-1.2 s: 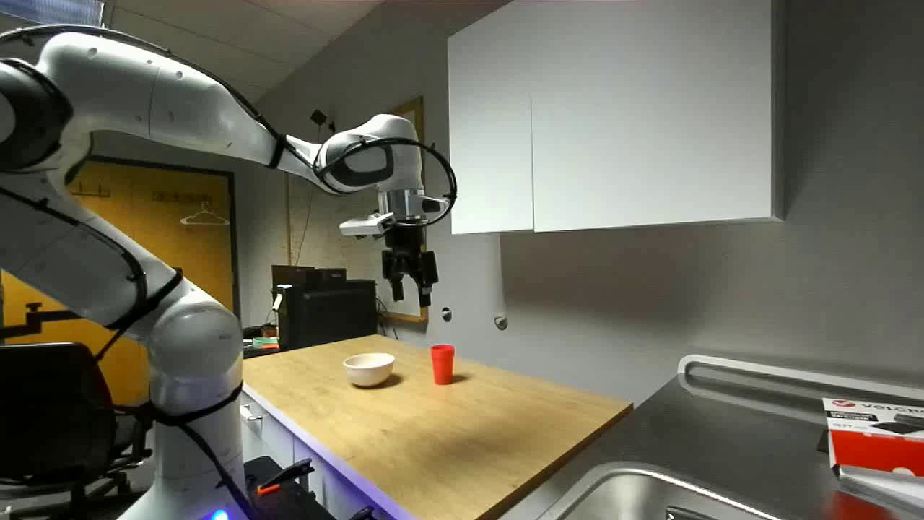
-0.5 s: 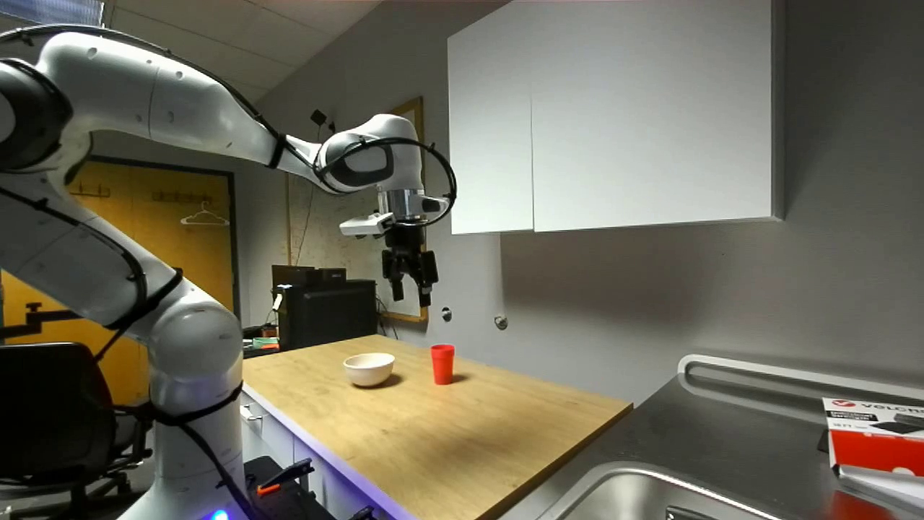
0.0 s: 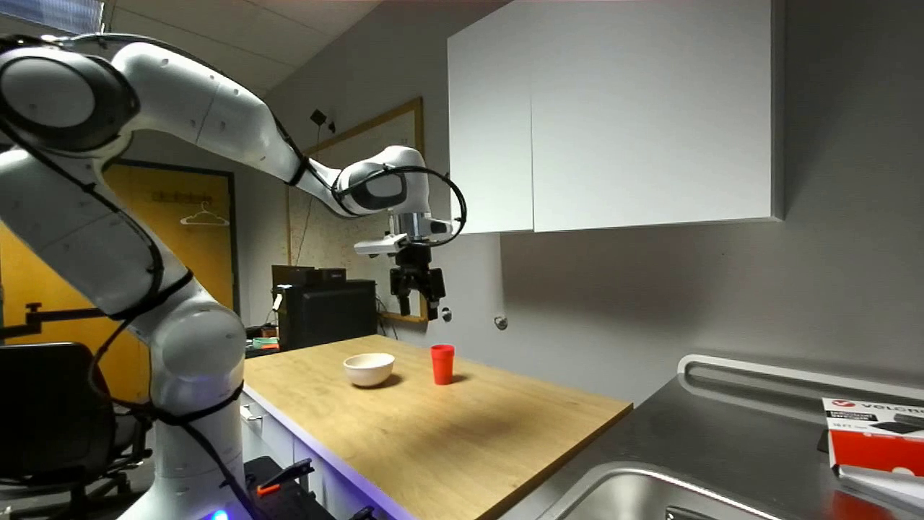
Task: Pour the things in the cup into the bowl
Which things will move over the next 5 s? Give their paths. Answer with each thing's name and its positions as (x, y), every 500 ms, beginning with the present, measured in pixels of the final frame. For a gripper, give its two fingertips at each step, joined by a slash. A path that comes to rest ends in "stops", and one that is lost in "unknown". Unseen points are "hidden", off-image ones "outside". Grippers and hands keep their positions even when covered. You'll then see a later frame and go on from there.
red plastic cup: (443, 364) (443, 364) (443, 364) (443, 364) (443, 364) (442, 364) (443, 365) (441, 360) (427, 352) (412, 350) (396, 349)
gripper: (434, 318)/(407, 315) (441, 333)/(415, 332) (457, 337)/(431, 337) (460, 331)/(434, 331) (462, 348)/(437, 347) (462, 362)/(443, 361) (456, 362)/(451, 361) (455, 354)/(453, 354) (438, 342)/(436, 343) (397, 333)/(395, 334) (381, 327)/(379, 329)

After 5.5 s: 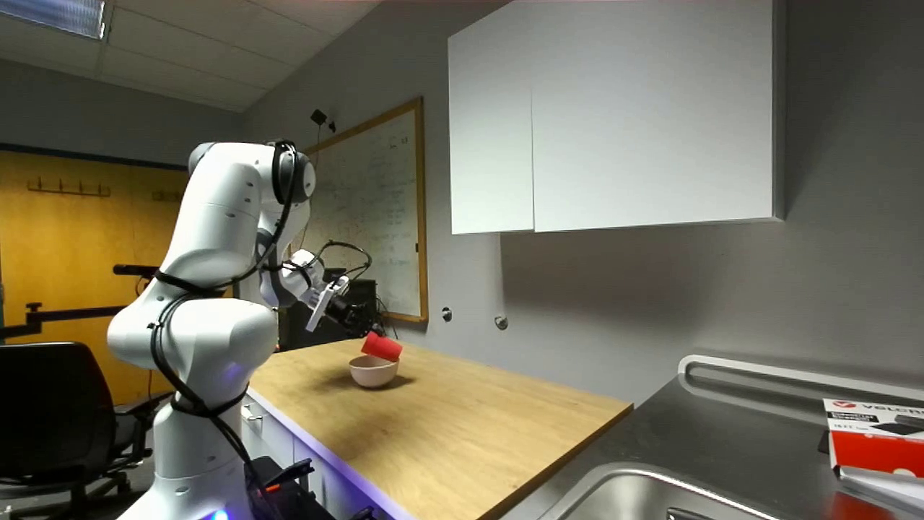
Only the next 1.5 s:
gripper: (382, 333)/(381, 335) (379, 326)/(379, 328) (372, 324)/(373, 326) (362, 322)/(362, 324)

